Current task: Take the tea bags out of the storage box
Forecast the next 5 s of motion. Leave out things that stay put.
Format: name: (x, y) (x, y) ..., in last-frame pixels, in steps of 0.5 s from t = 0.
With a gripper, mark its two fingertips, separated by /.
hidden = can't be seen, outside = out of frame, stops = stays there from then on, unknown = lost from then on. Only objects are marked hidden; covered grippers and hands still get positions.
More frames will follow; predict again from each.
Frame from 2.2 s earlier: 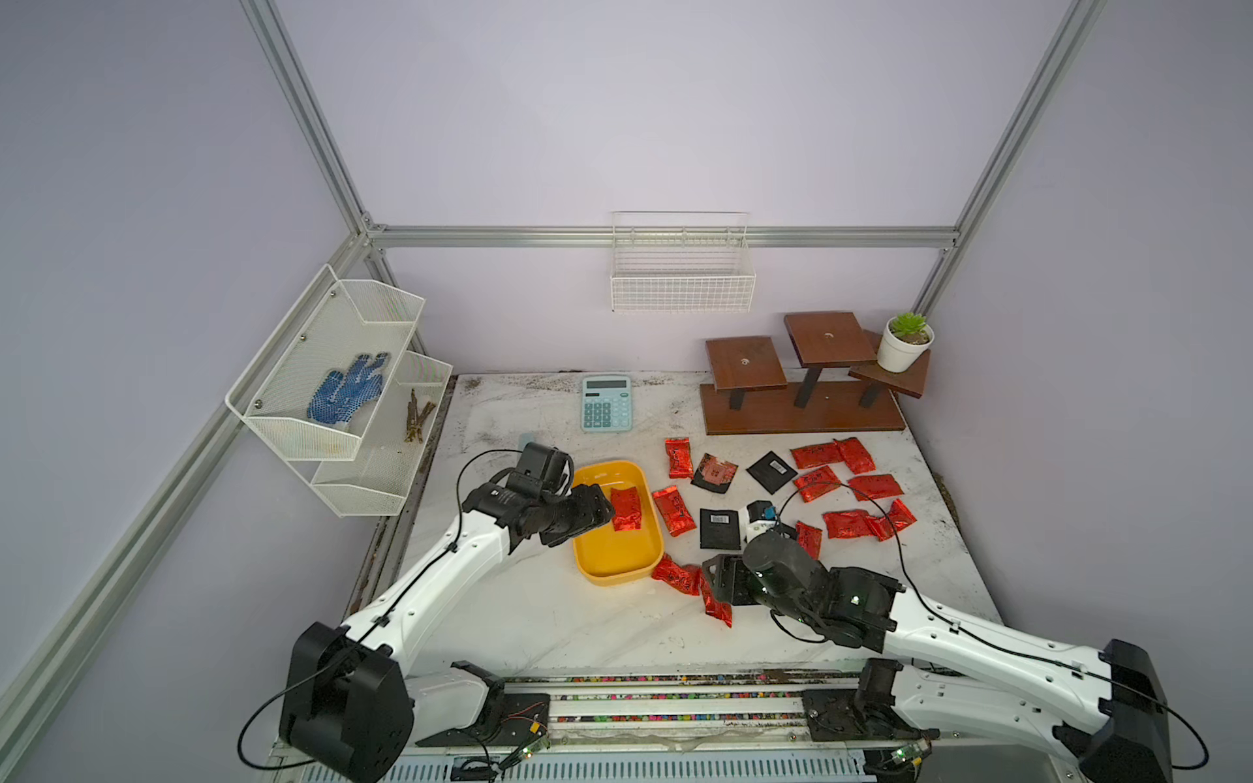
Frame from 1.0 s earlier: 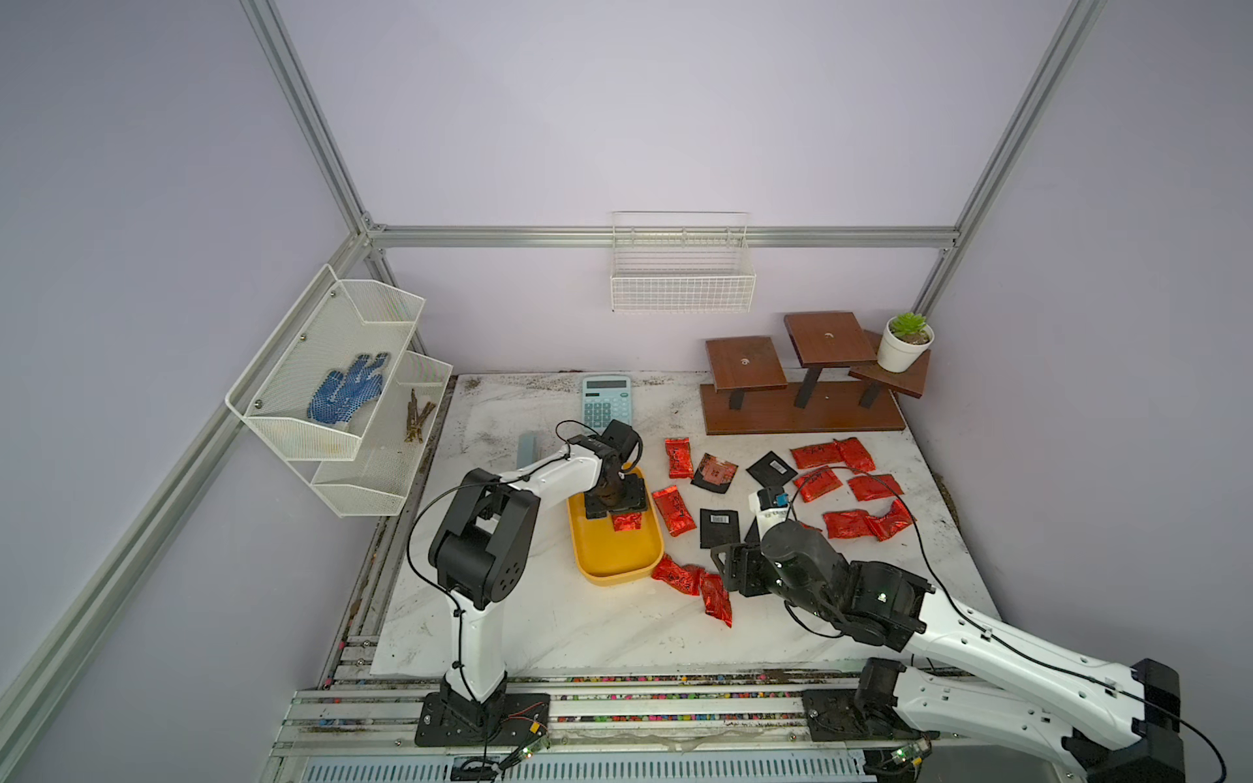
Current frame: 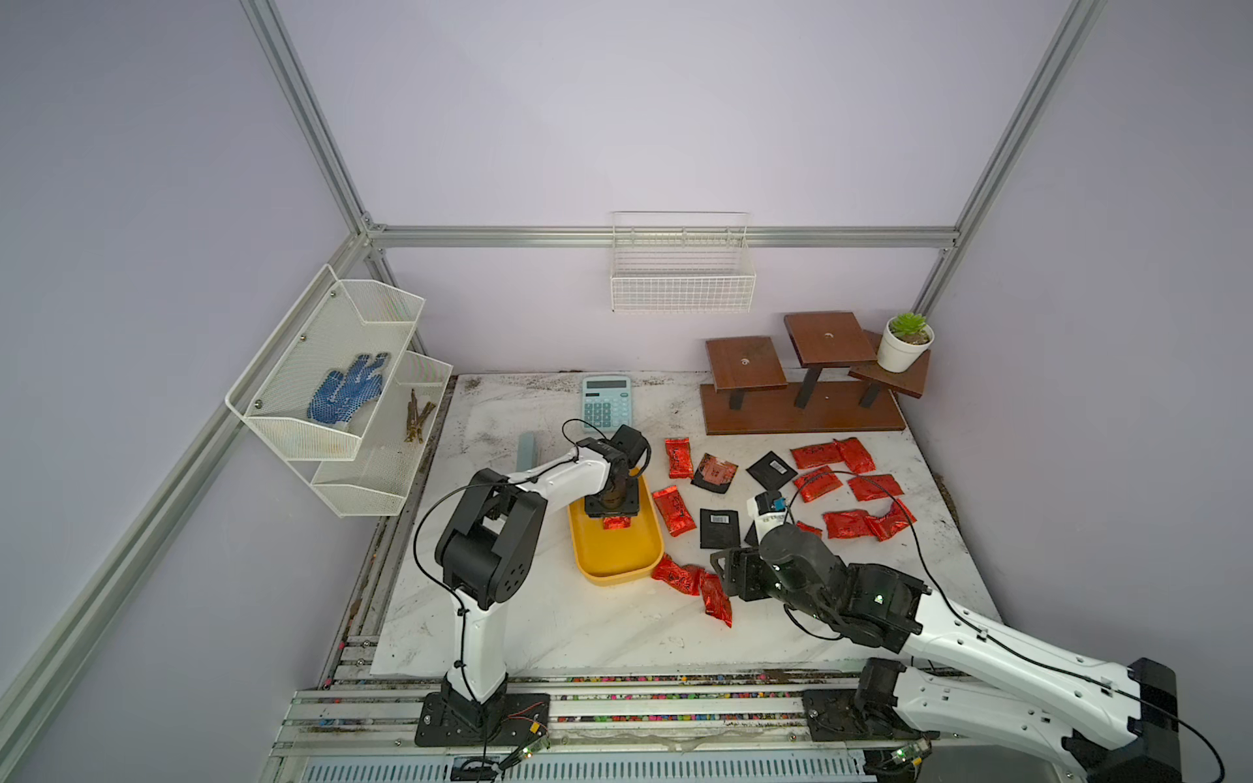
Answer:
red tea bag: (617, 509) (613, 507) (663, 529) (744, 572) (766, 578) (778, 588) (787, 588) (820, 588) (820, 600) stops
left gripper: (632, 513)/(597, 515) (626, 512)/(601, 513) (671, 530)/(663, 532) (746, 568)/(760, 570) (763, 578)/(777, 582) (774, 586)/(788, 592) (783, 588)/(797, 592) (815, 592)/(829, 591) (816, 604)/(832, 597) (798, 588)/(815, 568) (743, 546)/(751, 516)
right gripper: (724, 587)/(713, 554) (737, 574)/(728, 540) (786, 550)/(776, 509) (854, 525)/(840, 474) (865, 552)/(846, 499) (861, 559)/(843, 508) (861, 561)/(843, 510) (866, 566)/(850, 513) (867, 568)/(851, 513) (850, 553)/(836, 504) (817, 527)/(803, 485)

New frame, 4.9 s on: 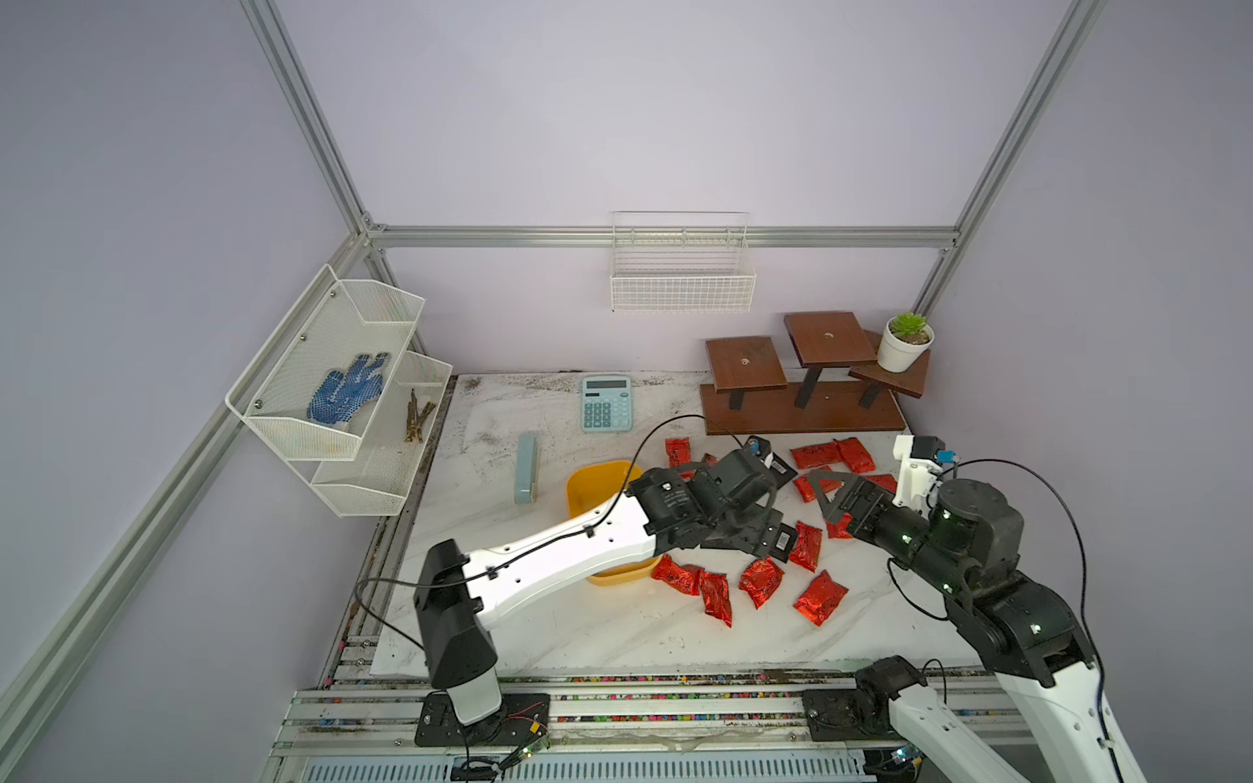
left gripper: (773, 550)/(785, 523) (621, 530)/(617, 491) (560, 546)/(546, 507) (550, 550)/(536, 511) (554, 548)/(538, 509) (550, 530)/(534, 491) (540, 502)/(524, 461) (528, 487)/(442, 499) (518, 498)/(450, 511) (523, 490)/(458, 500) (524, 483)/(459, 493)
right gripper: (832, 525)/(820, 482) (758, 534)/(732, 497) (646, 529)/(624, 513) (609, 568)/(597, 542) (613, 574)/(603, 552) (616, 551)/(604, 528) (698, 536)/(690, 492) (794, 519)/(802, 471) (818, 527)/(838, 496) (807, 519)/(826, 490) (800, 509)/(817, 481)

